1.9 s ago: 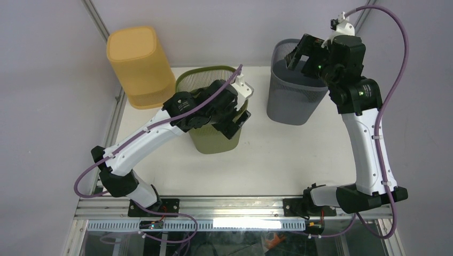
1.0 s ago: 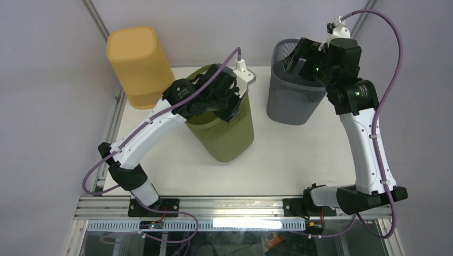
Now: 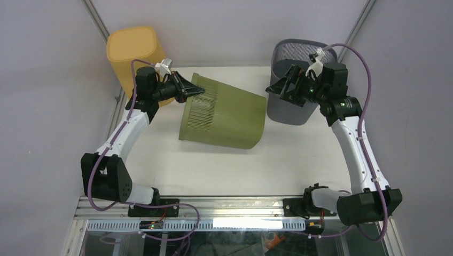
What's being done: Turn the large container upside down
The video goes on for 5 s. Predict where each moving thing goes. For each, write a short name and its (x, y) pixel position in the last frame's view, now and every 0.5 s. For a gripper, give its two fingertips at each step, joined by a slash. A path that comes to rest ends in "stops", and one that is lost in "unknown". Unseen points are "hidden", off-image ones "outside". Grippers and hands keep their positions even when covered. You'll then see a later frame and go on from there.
olive green mesh bin: (222, 113) (237, 119) (237, 120) (236, 120) (234, 119) (234, 118) (231, 117) (232, 123) (240, 145) (231, 163) (231, 164)
robot's left gripper: (204, 90)/(204, 89) (218, 98)/(223, 92) (199, 87)/(216, 81) (196, 84)/(212, 80) (199, 99)/(215, 94) (198, 103)/(214, 99) (196, 106)/(212, 103) (199, 96)/(215, 95) (217, 101)/(232, 99) (225, 104)/(240, 102) (211, 66)/(226, 64)
robot's right gripper: (267, 89)/(280, 96) (268, 110)/(280, 119) (271, 110)/(283, 120) (269, 112)/(280, 122) (266, 104)/(274, 114) (271, 116)/(282, 124) (264, 126)/(268, 129) (261, 116)/(264, 120) (255, 88)/(257, 89) (241, 96)/(245, 98) (245, 118)/(256, 112)

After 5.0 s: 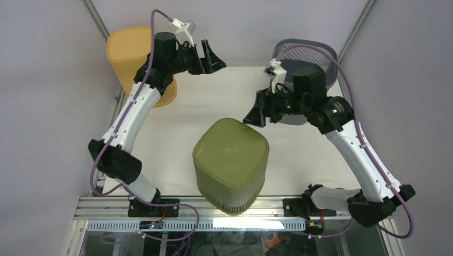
olive green mesh bin: (231, 164) (231, 158) (231, 147) (234, 154) (239, 158) (240, 159) (238, 159) (227, 155) (224, 151) (224, 151) (222, 139)
robot's left gripper: (210, 65)/(225, 64) (194, 77)/(209, 83) (193, 79)/(209, 83) (196, 80)/(211, 85) (202, 99)/(214, 104) (203, 117)/(213, 122) (203, 126)/(213, 130) (201, 126)/(212, 131) (197, 119)/(212, 122) (205, 108)/(220, 108) (206, 96)/(222, 96)
robot's right gripper: (244, 120)/(255, 114) (234, 121)/(245, 115) (227, 91)/(240, 90) (230, 96)/(242, 94) (235, 106)/(252, 101) (264, 131)/(282, 120) (259, 148)/(274, 138) (236, 131)/(248, 123) (249, 105)/(267, 97) (259, 150)/(271, 139) (252, 168)/(260, 160)

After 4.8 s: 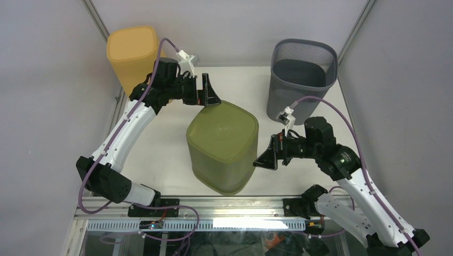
olive green mesh bin: (222, 146) (220, 126) (206, 108) (196, 101) (187, 87) (190, 75) (192, 75) (199, 65) stops
grey mesh bin: (300, 81) (300, 81) (300, 81) (300, 81) (300, 81) (300, 81) (300, 81) (300, 81) (300, 81) (280, 86) (242, 112)
yellow bin: (141, 67) (141, 67) (141, 67) (141, 67) (138, 64) (135, 60) stops
robot's left gripper: (205, 100)/(220, 101) (207, 81)/(223, 80) (189, 28)/(211, 28) (164, 48)/(187, 48) (163, 58)/(186, 56) (165, 77)/(188, 73) (181, 86)/(199, 82) (220, 77)/(235, 77) (210, 88)/(225, 91) (190, 94)/(206, 94) (183, 97)/(199, 95)
robot's right gripper: (253, 164)/(263, 157) (234, 155)/(242, 149) (215, 122)/(228, 122) (188, 132)/(200, 129) (169, 121)/(185, 120) (198, 100)/(218, 98) (263, 58)/(290, 59) (267, 71)/(290, 68) (267, 72)/(277, 69) (262, 72)/(263, 72) (252, 97)/(252, 97)

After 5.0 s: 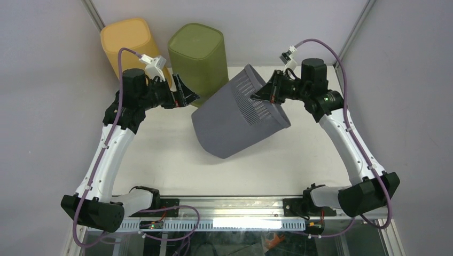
grey mesh bin: (239, 114) (239, 120) (239, 122) (240, 122) (241, 122) (245, 117) (240, 110) (242, 115) (243, 117) (243, 117) (252, 107)
robot's left gripper: (183, 98)/(199, 96) (183, 102)/(199, 100) (186, 112)/(201, 107) (194, 125)/(206, 117) (198, 125)/(209, 117) (207, 112)/(218, 105) (219, 88)/(226, 81) (237, 94)/(243, 88) (233, 81)/(241, 79) (202, 119)/(216, 126) (223, 115)/(238, 125)
robot's right gripper: (252, 97)/(252, 97) (264, 106)/(268, 108) (270, 109)/(283, 111) (270, 106)/(279, 106) (274, 104)/(277, 104) (280, 101)/(283, 101) (283, 106)/(286, 106) (272, 121)/(280, 123) (287, 90)/(303, 92) (277, 84)/(293, 83) (278, 83)/(295, 83)

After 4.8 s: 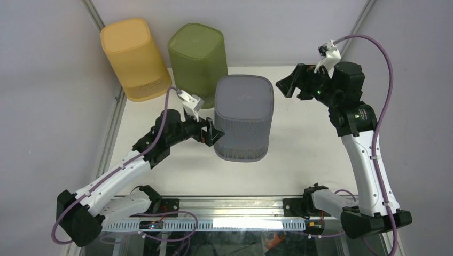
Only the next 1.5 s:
grey mesh bin: (243, 117) (269, 87) (280, 76) (283, 74)
robot's left gripper: (209, 122)/(224, 132) (246, 93)/(263, 97) (259, 77)/(276, 82) (221, 106)/(240, 110)
robot's right gripper: (277, 83)/(295, 83) (280, 85)/(298, 85) (290, 85)/(309, 87) (287, 83)/(308, 90)

